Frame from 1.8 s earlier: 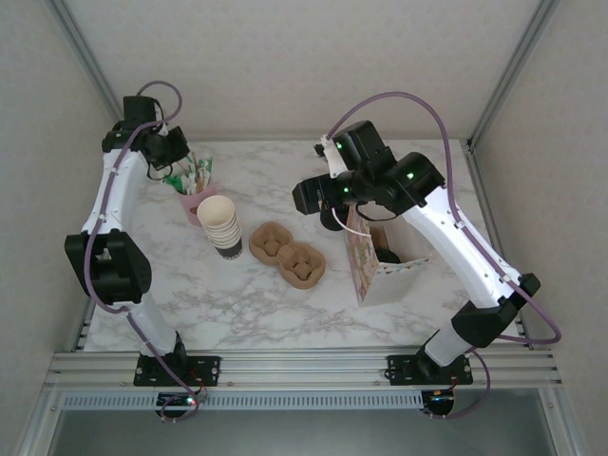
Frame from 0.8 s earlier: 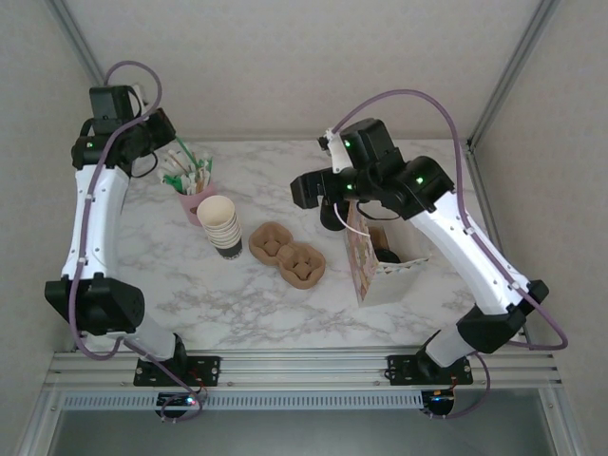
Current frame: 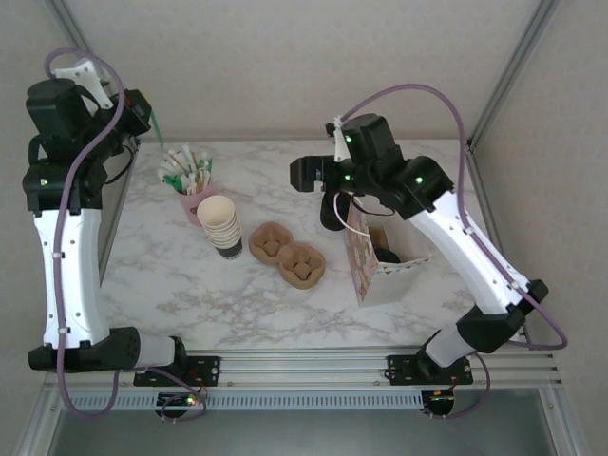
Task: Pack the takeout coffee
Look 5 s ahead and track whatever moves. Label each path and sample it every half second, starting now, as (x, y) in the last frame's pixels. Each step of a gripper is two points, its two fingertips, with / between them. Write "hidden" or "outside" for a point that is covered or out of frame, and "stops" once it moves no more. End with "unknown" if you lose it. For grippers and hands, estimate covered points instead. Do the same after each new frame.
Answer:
green wrapped straw: (156, 127) (182, 110) (216, 111) (274, 117) (328, 124) (369, 145) (384, 160) (382, 178) (374, 199) (373, 209) (383, 231)
robot's left gripper: (142, 96)/(143, 95) (154, 83)/(155, 83) (194, 82)/(194, 82) (253, 87)/(253, 87) (316, 93)/(317, 93) (372, 116)/(373, 116) (384, 128)/(384, 128) (384, 152)/(384, 152) (380, 175)/(380, 175) (378, 181)/(379, 181) (371, 177)/(383, 180)
robot's right gripper: (296, 172)/(333, 171) (338, 176)/(377, 176) (368, 179)/(410, 181) (389, 186)/(433, 191) (424, 192)/(470, 206) (442, 202)/(487, 220) (446, 205)/(490, 224) (441, 205)/(482, 224) (446, 200)/(484, 223) (444, 199)/(481, 221) (437, 204)/(474, 226)

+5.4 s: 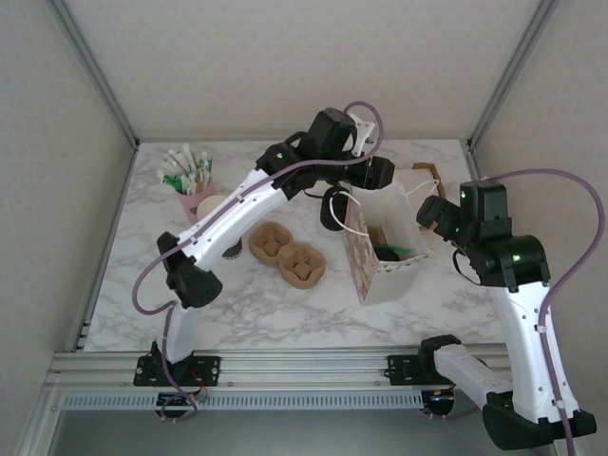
green wrapped straw: (391, 248) (392, 248) (392, 248) (392, 248) (392, 248) (392, 248) (392, 248) (392, 250) (392, 257) (391, 265) (391, 265)
white paper napkin: (409, 195) (409, 195) (409, 195) (409, 195) (409, 195) (409, 195) (409, 195) (410, 196) (417, 203) (425, 211) (425, 210)
paper bag with handles: (385, 239) (386, 240) (386, 240) (386, 240) (386, 240) (386, 240) (386, 240) (386, 241) (387, 247) (388, 254) (388, 254)
cardboard napkin tray: (409, 196) (409, 196) (409, 196) (409, 196) (409, 196) (409, 196) (409, 196) (412, 197) (419, 205) (427, 215) (427, 214)
robot's left gripper: (370, 167)/(392, 173) (329, 176)/(361, 187) (301, 185)/(333, 194) (297, 172)/(326, 172) (302, 156)/(329, 151) (310, 155)/(337, 149) (310, 156)/(338, 150) (311, 157)/(338, 151) (314, 156)/(341, 151) stops
robot's right gripper: (431, 209)/(468, 230) (417, 214)/(451, 232) (403, 191)/(434, 209) (424, 144)/(453, 169) (427, 148)/(450, 170) (416, 171)/(430, 180) (406, 182)/(420, 187) (403, 198)/(418, 202) (418, 214)/(435, 218) stops

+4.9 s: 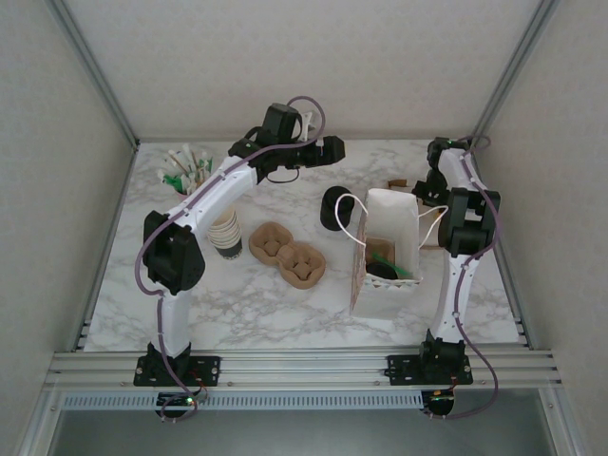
white paper napkin: (425, 210) (425, 209) (425, 208) (426, 205) (430, 195) (437, 178) (437, 154) (422, 133) (407, 124) (393, 162) (388, 189)
robot's left gripper: (316, 157)/(343, 152) (316, 157)/(343, 152) (316, 157)/(343, 152) (317, 158)/(344, 153) (317, 157)/(344, 152) (312, 152)/(339, 148) (307, 142)/(334, 140) (302, 142)/(330, 141) (304, 144)/(332, 145) (306, 165)/(325, 169) (325, 193)/(338, 198)
robot's right gripper: (416, 211)/(435, 217) (419, 209)/(429, 212) (422, 204)/(430, 207) (424, 200)/(429, 202) (435, 186)/(435, 186) (448, 169)/(448, 169) (457, 145)/(457, 145) (449, 124)/(449, 124) (414, 112)/(414, 112) (400, 144)/(400, 144) (396, 195)/(396, 195)

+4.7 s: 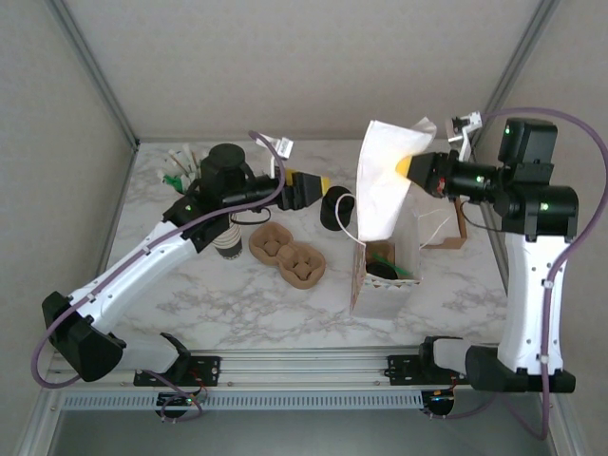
white paper napkin: (388, 177) (388, 198) (389, 219) (390, 235) (392, 235) (390, 238) (388, 244) (386, 250) stops
robot's left gripper: (312, 178)/(328, 182) (328, 197)/(341, 202) (340, 208)/(346, 210) (340, 207)/(344, 208) (340, 207)/(343, 208) (341, 207)/(343, 207) (341, 207)/(343, 207) (341, 207)/(343, 207) (341, 207)/(343, 207) (339, 205)/(343, 206) (337, 203)/(342, 204)
robot's right gripper: (399, 169)/(399, 169) (397, 204)/(397, 204) (403, 215)/(403, 215) (404, 226)/(404, 226) (409, 221)/(409, 221) (406, 229)/(406, 229) (400, 235)/(400, 235) (396, 245)/(396, 245) (392, 250)/(392, 250) (388, 249)/(395, 249) (384, 232)/(404, 233)

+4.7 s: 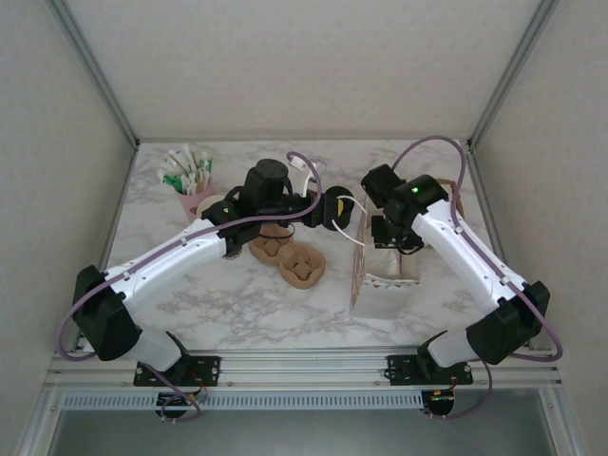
robot's left gripper: (338, 204)/(342, 205) (335, 201)/(342, 203) (320, 182)/(342, 188) (260, 166)/(290, 171) (175, 169)/(208, 154) (128, 224)/(149, 196) (136, 248)/(155, 221) (137, 259)/(160, 237) (139, 250)/(168, 233) (152, 231)/(183, 219) (156, 224)/(188, 215)
robot's right gripper: (385, 243)/(398, 243) (385, 225)/(408, 227) (376, 201)/(417, 203) (413, 181)/(460, 183) (463, 175)/(507, 194) (481, 208)/(512, 237) (465, 227)/(491, 255) (446, 234)/(475, 255) (435, 228)/(465, 245) (421, 223)/(451, 236) (415, 220)/(446, 230)

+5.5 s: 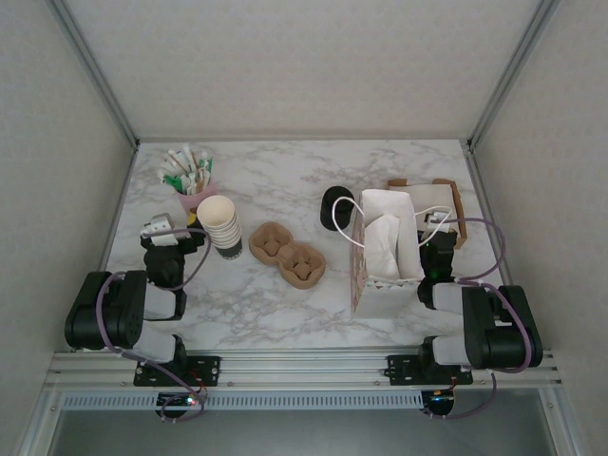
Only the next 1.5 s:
robot's right gripper: (407, 221)/(439, 227) (399, 222)/(432, 225) stops

